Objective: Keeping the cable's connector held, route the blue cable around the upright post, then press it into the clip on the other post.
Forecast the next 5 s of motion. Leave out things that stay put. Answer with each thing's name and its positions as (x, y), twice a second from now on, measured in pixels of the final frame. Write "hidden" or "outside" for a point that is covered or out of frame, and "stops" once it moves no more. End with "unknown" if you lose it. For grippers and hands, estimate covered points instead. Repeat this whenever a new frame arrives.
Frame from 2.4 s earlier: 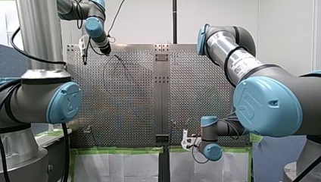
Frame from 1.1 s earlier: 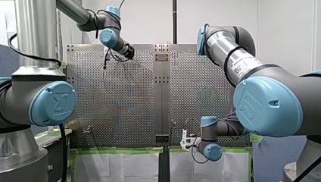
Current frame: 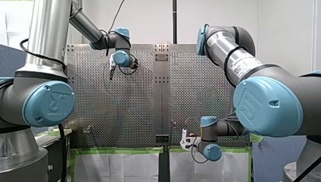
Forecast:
robot's left gripper: (137, 63) (136, 68) (132, 66) (132, 75) (130, 72) (128, 71) (129, 78) (132, 79) (131, 84) (131, 93) (130, 99)

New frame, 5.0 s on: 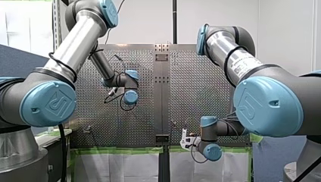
robot's left gripper: (130, 99) (131, 108) (133, 110) (133, 120) (138, 119) (144, 122) (147, 122) (152, 129) (158, 130) (163, 129) (163, 129)

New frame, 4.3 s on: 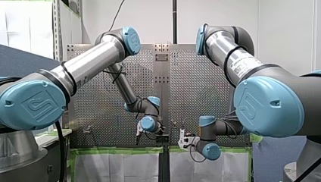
robot's right gripper: (190, 138) (190, 138) (190, 138) (190, 138) (190, 138) (192, 132) (191, 128) (194, 127) (196, 129) (203, 132) (205, 132)

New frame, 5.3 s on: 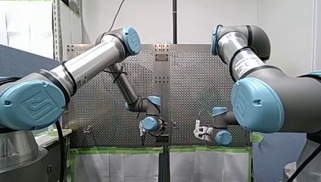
robot's right gripper: (205, 131) (204, 129) (204, 126) (205, 123) (205, 123) stops

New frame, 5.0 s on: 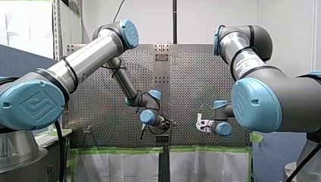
robot's left gripper: (170, 126) (172, 125) (172, 125) (172, 125) (171, 121) (168, 110) (164, 105) (159, 100) (153, 97) (149, 88) (149, 85)

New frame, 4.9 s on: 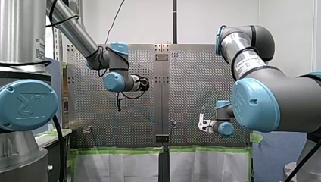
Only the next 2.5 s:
robot's left gripper: (149, 84) (144, 96) stops
robot's right gripper: (209, 125) (212, 118) stops

